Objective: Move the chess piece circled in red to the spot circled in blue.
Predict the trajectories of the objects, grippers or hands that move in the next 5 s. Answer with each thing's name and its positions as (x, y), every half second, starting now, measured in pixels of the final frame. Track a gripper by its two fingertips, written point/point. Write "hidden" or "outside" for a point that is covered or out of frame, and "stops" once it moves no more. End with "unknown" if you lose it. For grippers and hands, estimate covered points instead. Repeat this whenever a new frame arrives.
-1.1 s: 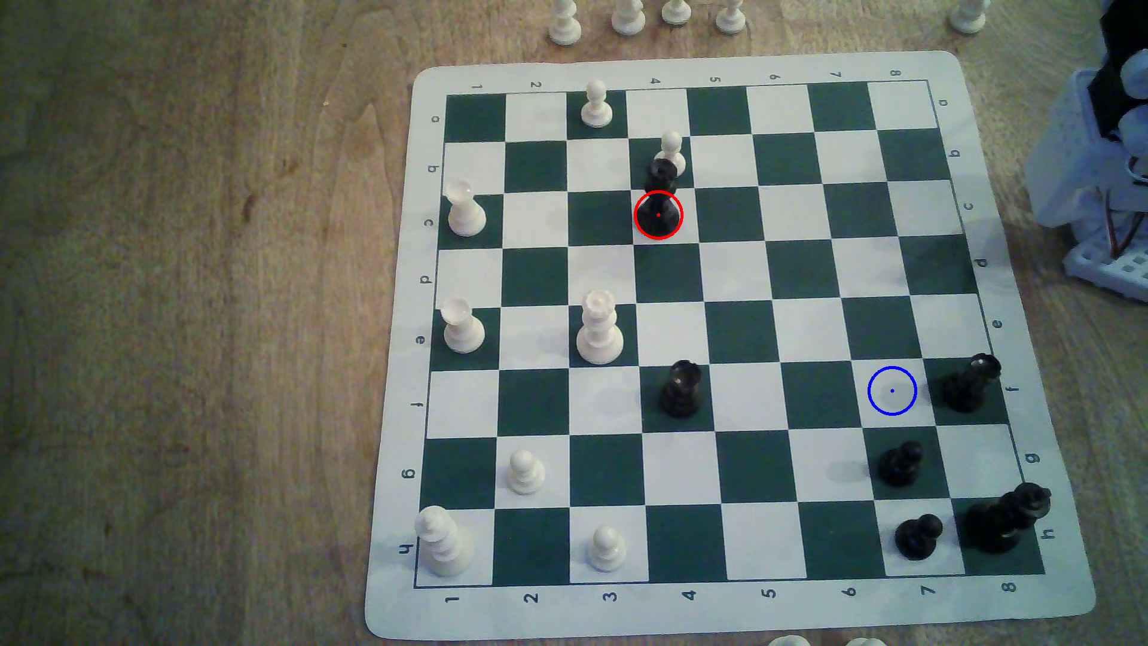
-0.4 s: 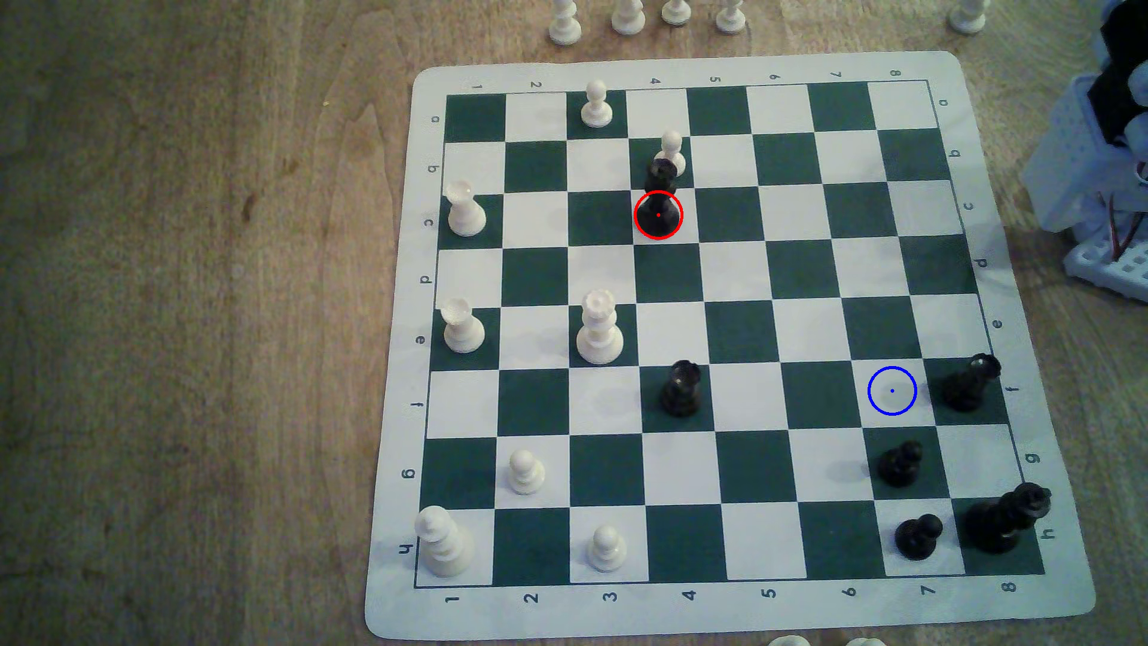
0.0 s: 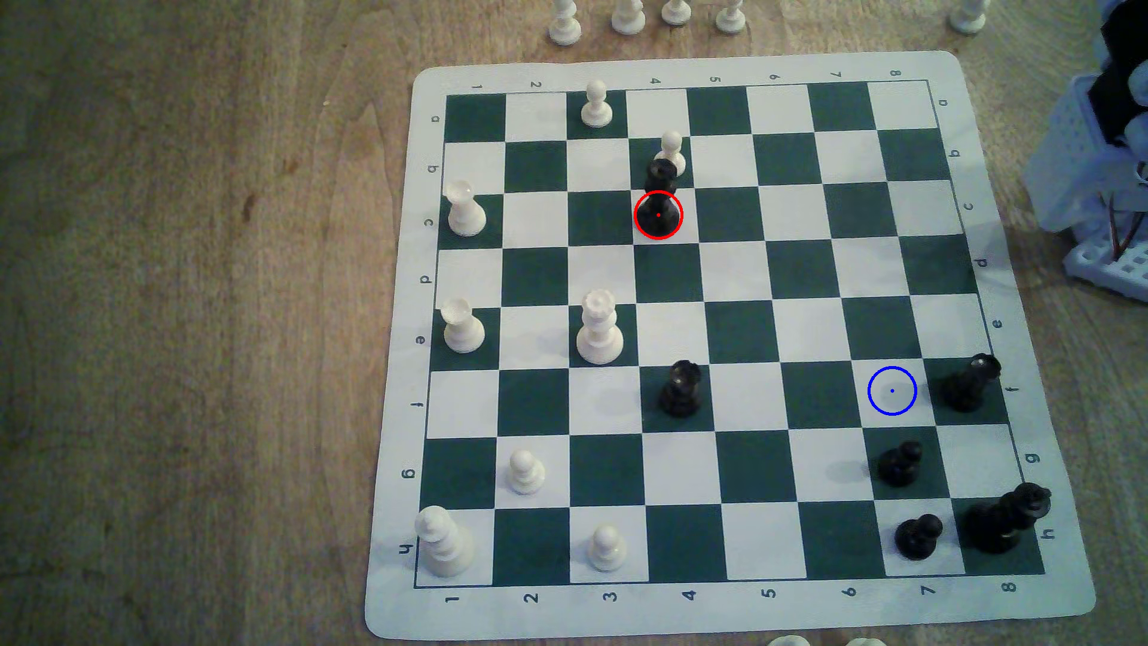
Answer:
gripper: outside outside (696, 52)/(697, 72) (631, 160)/(635, 198) (666, 192)/(669, 224) (637, 206)/(639, 238) (632, 192)/(632, 224) (638, 192)/(639, 227) (646, 207)/(647, 238) (639, 221)/(641, 252) (650, 214)/(651, 224)

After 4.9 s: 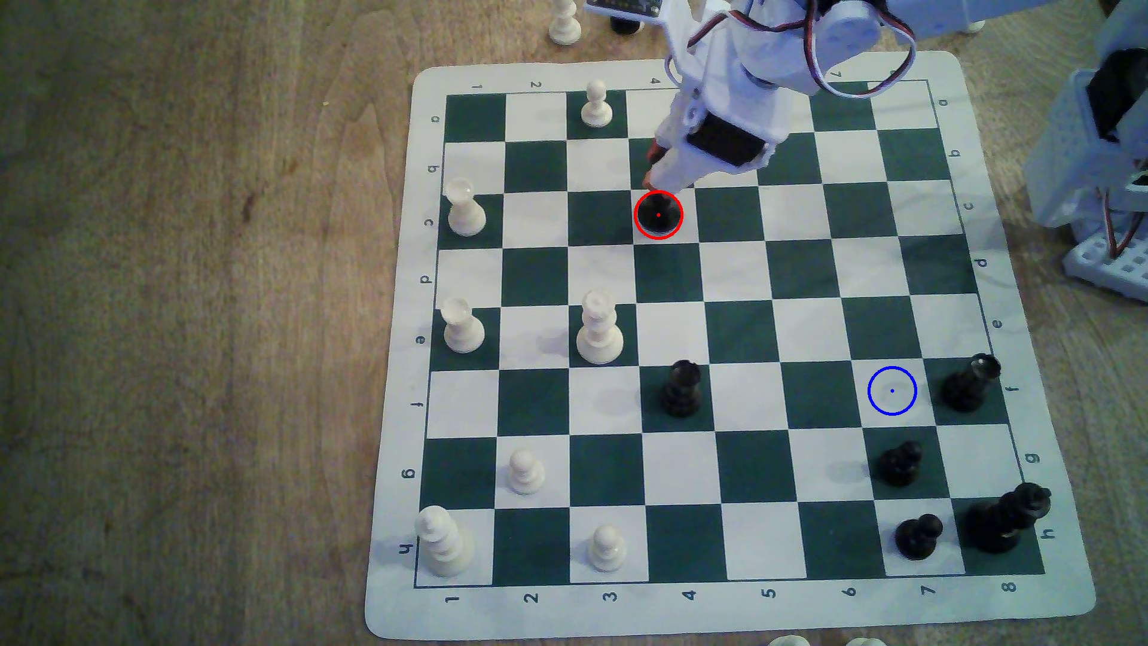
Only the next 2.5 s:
black chess queen: (660, 194) (772, 250) (892, 359) (893, 373) stops
gripper: (643, 211)/(643, 221) (757, 263)/(762, 275) (883, 369)/(891, 380) (891, 392)/(900, 402) (894, 391)/(903, 402) (896, 384)/(933, 428)

